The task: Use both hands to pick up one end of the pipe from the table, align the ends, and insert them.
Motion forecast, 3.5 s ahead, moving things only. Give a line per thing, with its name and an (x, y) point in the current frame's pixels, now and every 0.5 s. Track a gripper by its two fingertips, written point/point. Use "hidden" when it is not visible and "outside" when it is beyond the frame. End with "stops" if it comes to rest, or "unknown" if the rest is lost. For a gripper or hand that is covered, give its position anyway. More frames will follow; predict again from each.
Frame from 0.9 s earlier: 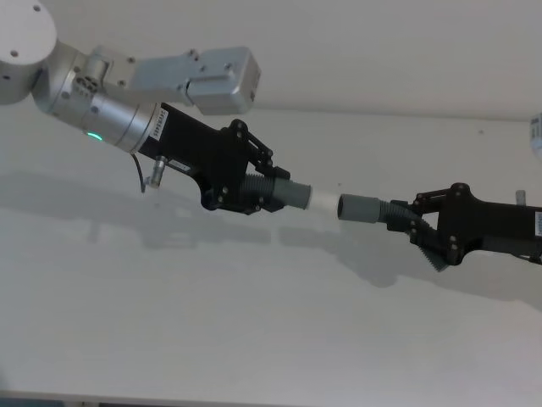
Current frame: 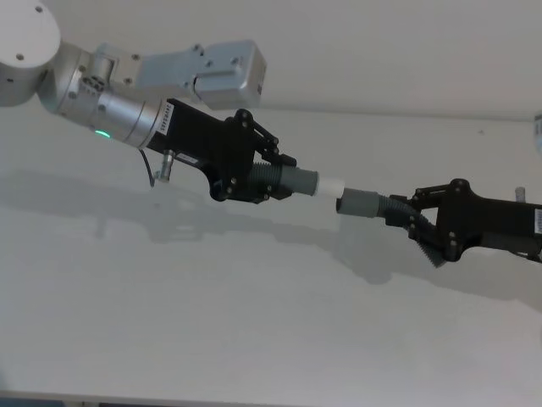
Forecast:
gray corrugated pipe with gray socket: (393, 219) (391, 215) (390, 213) (389, 210) (388, 208) (386, 206) stops
robot's right gripper: (386, 213)/(388, 203) (385, 210)/(387, 199) (383, 207)/(386, 197) (384, 205)/(386, 194) (383, 202)/(385, 192) (381, 200)/(383, 190) stops

